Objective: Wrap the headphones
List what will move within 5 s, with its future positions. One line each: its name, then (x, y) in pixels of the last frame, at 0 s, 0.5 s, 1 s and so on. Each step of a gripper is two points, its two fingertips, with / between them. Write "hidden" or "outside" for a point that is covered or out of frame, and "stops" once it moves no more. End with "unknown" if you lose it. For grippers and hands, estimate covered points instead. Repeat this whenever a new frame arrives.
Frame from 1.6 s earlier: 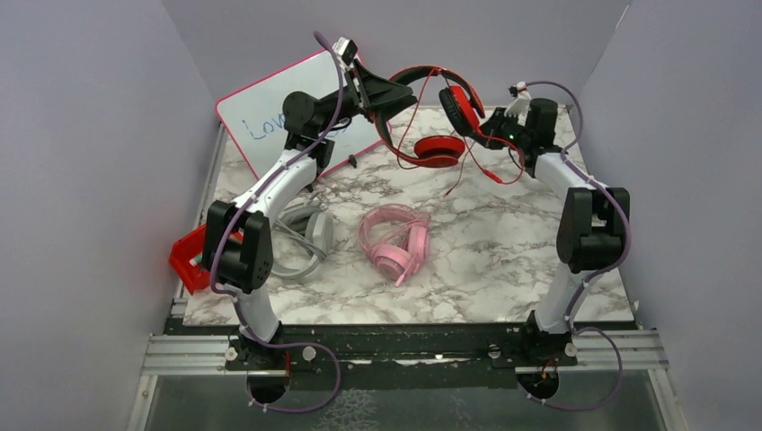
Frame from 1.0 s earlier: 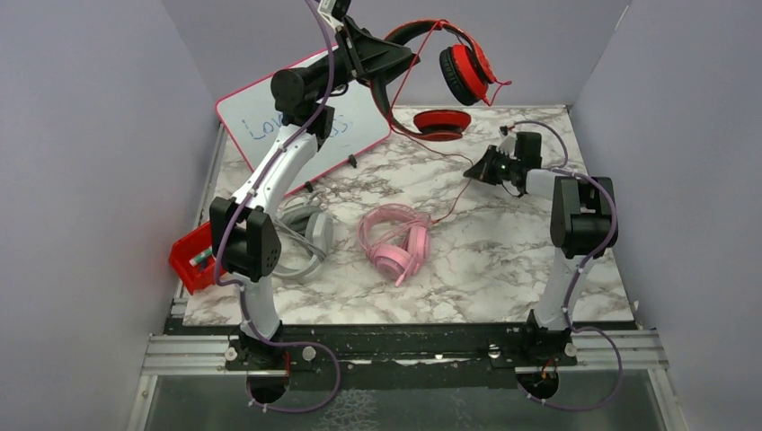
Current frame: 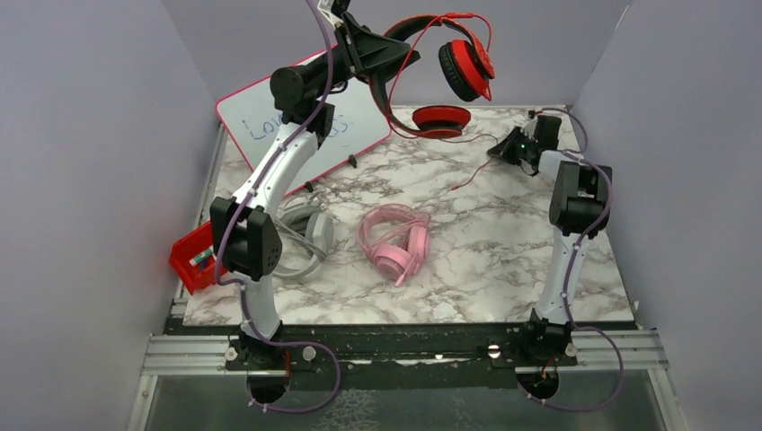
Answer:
red and black headphones: (432, 76) (429, 109) (427, 141) (417, 189) (411, 195) (412, 187) (429, 159) (426, 126) (421, 98) (423, 86) (423, 83)
robot's left gripper: (415, 50)/(409, 45) (415, 56)/(409, 51) (416, 111)/(412, 105) (406, 176)/(407, 172) (403, 174)/(408, 172) (405, 172)/(410, 169) (420, 137)/(421, 133) (410, 110)/(409, 102) (405, 75)/(404, 68) (404, 68)/(402, 60) (404, 65)/(402, 57)
robot's right gripper: (489, 153)/(489, 153) (495, 147)/(495, 147) (511, 110)/(511, 111) (527, 104)/(528, 104) (522, 102)/(522, 102) (525, 95)/(525, 96) (499, 147)/(506, 153) (506, 164)/(526, 169) (429, 183)/(439, 172) (411, 204)/(413, 191) (396, 211)/(398, 201)

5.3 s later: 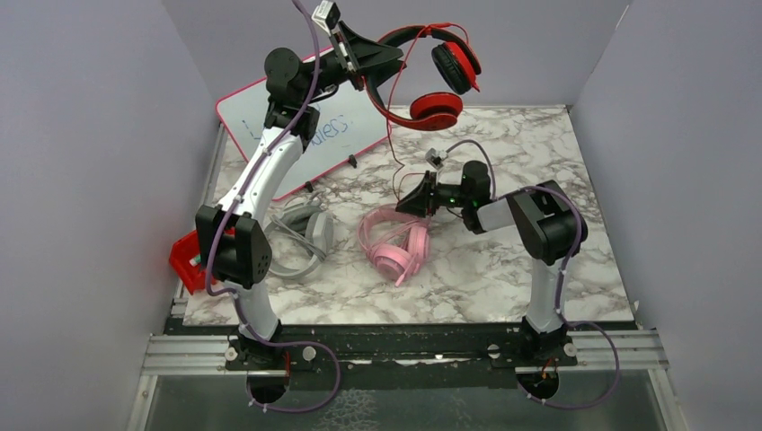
red and black headphones: (423, 77) (417, 110) (413, 171) (406, 168) (406, 151) (407, 125) (410, 105) (412, 82) (413, 65) (415, 55) (415, 51)
robot's left gripper: (404, 59)/(401, 51) (401, 87)/(400, 80) (404, 149)/(404, 145) (397, 152)/(399, 149) (394, 133)/(397, 129) (390, 108)/(393, 103) (391, 88)/(394, 82) (392, 71)/(393, 64) (392, 55)/(392, 48) (392, 41)/(390, 35) (392, 37)/(390, 30)
robot's right gripper: (395, 208)/(396, 205) (418, 163)/(418, 163) (449, 114)/(450, 114) (463, 100)/(463, 100) (460, 102)/(460, 102) (430, 119)/(431, 119) (412, 150)/(412, 150) (404, 162)/(407, 161) (404, 186)/(418, 177) (414, 182)/(428, 173) (431, 192)/(446, 184)

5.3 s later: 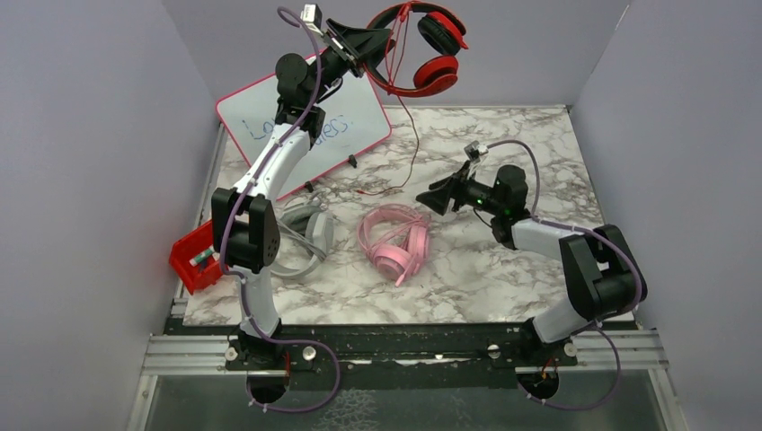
red and black headphones: (414, 49) (417, 54) (419, 60) (435, 103) (417, 143) (406, 152) (406, 135) (411, 127) (416, 122) (420, 110) (424, 91)
robot's left gripper: (392, 37)/(390, 30) (392, 36)/(389, 29) (394, 38)/(391, 30) (418, 87)/(417, 81) (405, 133)/(410, 131) (391, 134)/(399, 133) (394, 117)/(403, 117) (398, 103)/(406, 103) (402, 101)/(409, 100) (399, 96)/(405, 92) (406, 78)/(409, 72)
robot's right gripper: (418, 196)/(429, 186) (395, 190)/(403, 180) (402, 173)/(403, 173) (427, 125)/(428, 125) (451, 108)/(451, 107) (451, 106)/(452, 105) (430, 126)/(430, 126) (417, 128)/(417, 128) (417, 111)/(417, 112) (402, 122)/(403, 122) (397, 141)/(400, 140)

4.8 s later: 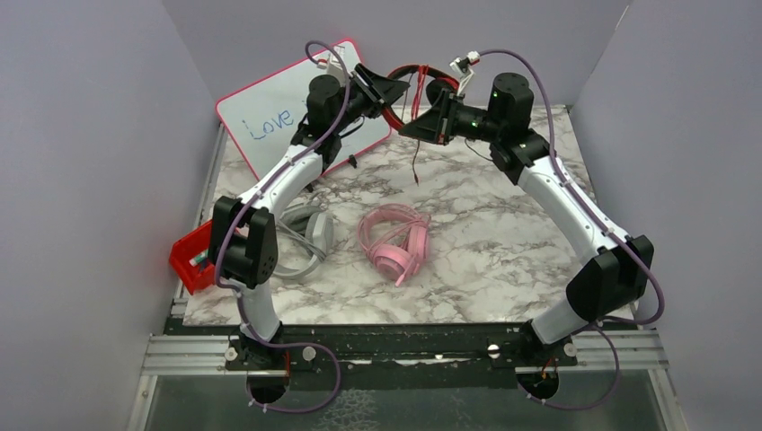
red and black headphones: (421, 101) (427, 80) (429, 80) (427, 78) (425, 78) (423, 81) (423, 86) (423, 87) (423, 98) (424, 116) (423, 140)
robot's left gripper: (403, 89)/(407, 83) (405, 69)/(407, 63) (406, 68)/(407, 61) (406, 67)/(407, 61) (398, 64)/(400, 57) (402, 69)/(402, 62) (403, 74)/(403, 67) (404, 75)/(403, 68) (405, 85)/(404, 78) (408, 106)/(408, 99) (409, 126)/(409, 120)
robot's right gripper: (399, 132)/(400, 131) (400, 146)/(407, 143) (406, 152)/(416, 146) (405, 151)/(416, 144) (431, 169)/(447, 161) (417, 190)/(422, 177) (402, 183)/(407, 166) (397, 166)/(400, 158) (399, 161)/(399, 160) (416, 152)/(416, 152) (418, 172)/(418, 171)

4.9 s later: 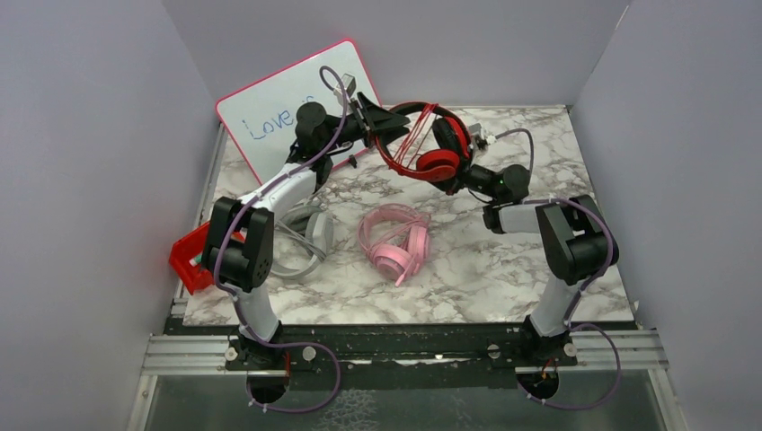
red and black headphones: (423, 141) (428, 138) (436, 131) (437, 126) (439, 129) (434, 124) (432, 121) (431, 120) (431, 113) (431, 108) (431, 103)
robot's left gripper: (409, 126)/(409, 120) (411, 127)/(411, 120) (419, 122)/(417, 114) (420, 122)/(418, 115) (422, 121)/(419, 113) (421, 113)/(418, 105) (418, 114)/(417, 107) (416, 109)/(415, 102) (415, 100)/(414, 93) (415, 95)/(413, 87) (413, 90)/(411, 83)
robot's right gripper: (416, 169)/(417, 169) (423, 168)/(423, 168) (428, 145)/(428, 145) (431, 135)/(432, 133) (435, 137)/(440, 131) (440, 147)/(452, 142) (455, 158)/(473, 156) (426, 200)/(439, 180) (403, 194)/(410, 171) (389, 186)/(393, 165) (379, 181)/(382, 161)

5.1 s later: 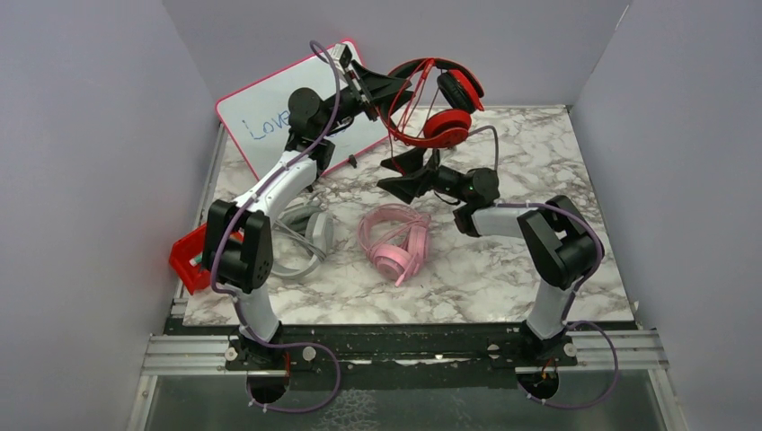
red and black headphones: (431, 102) (430, 100) (430, 100) (417, 105) (411, 104) (412, 118) (415, 140) (416, 151) (416, 158) (419, 154) (429, 164)
robot's left gripper: (413, 89)/(411, 82) (413, 87)/(410, 80) (412, 87)/(409, 79) (390, 88)/(387, 82) (393, 87)/(391, 81) (395, 104)/(392, 98) (396, 130)/(398, 128) (401, 132)/(401, 137) (399, 144)/(397, 155) (414, 140)/(415, 154) (424, 160)/(424, 173)
robot's right gripper: (377, 181)/(380, 163) (374, 170)/(376, 159) (380, 168)/(380, 166) (399, 193)/(399, 192) (402, 206)/(402, 204) (404, 161)/(404, 159) (413, 153)/(414, 151) (410, 153)/(410, 151) (416, 132)/(416, 129) (419, 127)/(419, 125) (417, 125)/(417, 122)

